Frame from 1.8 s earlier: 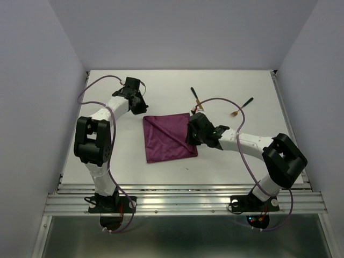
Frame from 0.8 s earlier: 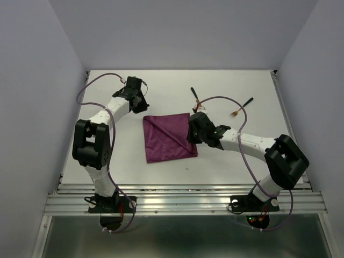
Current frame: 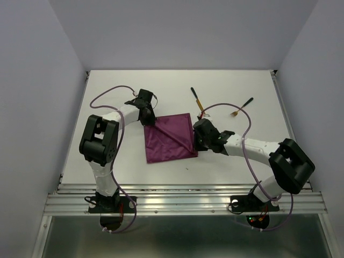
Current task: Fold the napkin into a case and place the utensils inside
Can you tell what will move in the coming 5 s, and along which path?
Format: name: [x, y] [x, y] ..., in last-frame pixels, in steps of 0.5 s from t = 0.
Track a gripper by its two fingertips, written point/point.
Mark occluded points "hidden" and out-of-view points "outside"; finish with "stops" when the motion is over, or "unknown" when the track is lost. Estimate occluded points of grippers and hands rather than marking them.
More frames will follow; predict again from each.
robot's right gripper: [193, 146]/[194, 146] [189, 147]/[194, 147] [191, 149]/[191, 149] [192, 148]/[192, 148] [192, 144]/[196, 144] [190, 120]/[193, 121] [183, 115]/[187, 115] [185, 116]/[185, 116] [185, 114]/[185, 114] [184, 113]/[188, 113] [193, 121]/[193, 121]

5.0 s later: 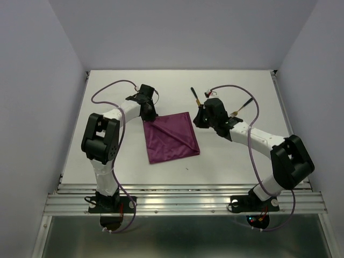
robot's left gripper: [154, 120]/[154, 120] [148, 117]/[148, 117] [147, 117]/[147, 117] [148, 114]/[148, 114] [147, 117]/[147, 117] [146, 118]/[146, 118] [145, 112]/[145, 112] [148, 117]/[148, 117] [148, 121]/[148, 121] [147, 120]/[147, 120] [147, 118]/[147, 118]
robot's right gripper: [193, 121]/[193, 121] [193, 144]/[193, 144] [194, 147]/[194, 147] [188, 137]/[188, 137] [188, 140]/[188, 140] stops

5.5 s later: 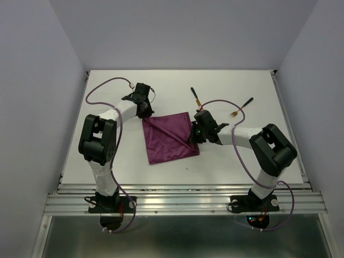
robot's left gripper: [149, 116]/[149, 116] [147, 117]/[147, 117] [146, 120]/[146, 120] [146, 120]/[146, 120] [146, 113]/[146, 113] [158, 120]/[158, 120] [158, 125]/[158, 125] [164, 122]/[164, 122] [168, 131]/[168, 131] [166, 129]/[166, 129] [165, 128]/[165, 128]
robot's right gripper: [188, 140]/[188, 140] [188, 140]/[188, 140] [188, 140]/[188, 140] [188, 137]/[188, 137] [193, 146]/[193, 146] [190, 141]/[190, 141] [178, 138]/[178, 138] [178, 137]/[178, 137] [176, 141]/[176, 141] [180, 136]/[180, 136] [189, 150]/[189, 150]

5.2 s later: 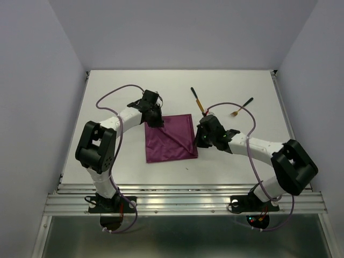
purple cloth napkin: [170, 138] [170, 138] [169, 138] [162, 138] [162, 138] [162, 138] [162, 138] [163, 138] [164, 138] stops
robot's left gripper: [163, 126]/[163, 126] [150, 133]/[150, 133] [145, 130]/[145, 130] [158, 129]/[163, 128] [179, 146]/[189, 148] [180, 155]/[188, 158] [177, 153]/[185, 156] [179, 156]/[183, 157] [180, 153]/[180, 153] [182, 154]/[182, 154] [183, 154]/[183, 154]
robot's right gripper: [193, 143]/[193, 143] [200, 142]/[200, 142] [191, 149]/[191, 149] [199, 144]/[201, 144] [211, 134]/[215, 136] [211, 135]/[215, 137] [210, 136]/[214, 138] [209, 136]/[213, 138] [208, 136]/[212, 137] [193, 129]/[201, 133] [186, 128]/[191, 131]

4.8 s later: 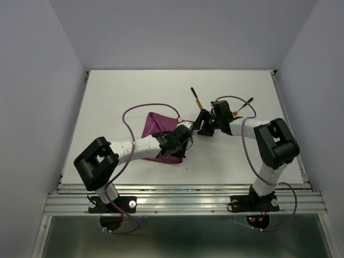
purple cloth napkin: [166, 139] [165, 139] [170, 136] [192, 128] [226, 125] [247, 133] [226, 140] [214, 143] [208, 143] [202, 143] [200, 143]
robot's left gripper: [183, 154]/[183, 154] [183, 154]/[183, 154] [183, 151]/[183, 151] [194, 132]/[194, 132] [222, 134]/[222, 134] [252, 150]/[252, 150] [218, 147]/[218, 147] [197, 148]/[197, 148] [188, 153]/[188, 153] [181, 158]/[187, 159] [175, 151]/[183, 152]
robot's right gripper: [189, 129]/[196, 133] [186, 129]/[188, 130] [189, 125]/[189, 125] [204, 103]/[204, 103] [238, 101]/[238, 101] [267, 108]/[267, 108] [222, 114]/[222, 114] [195, 117]/[195, 117] [186, 124]/[186, 124] [174, 125]/[181, 124] [181, 110]/[190, 110]

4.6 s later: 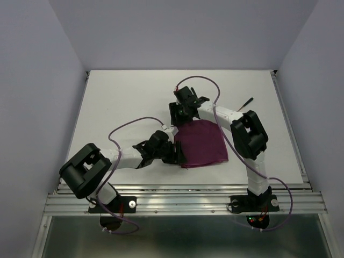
robot's left gripper: [179, 160]/[186, 160] [174, 146]/[180, 146] [170, 131]/[170, 131] [172, 127]/[172, 127] stops
robot's right gripper: [172, 123]/[181, 122] [189, 106]/[197, 106] [186, 123]/[193, 123] [177, 127]/[184, 127] [174, 128]/[178, 128] [177, 128]/[177, 128] [175, 126]/[181, 126] [173, 120]/[179, 120] [177, 122]/[177, 122] [175, 121]/[175, 121] [173, 121]/[173, 121]

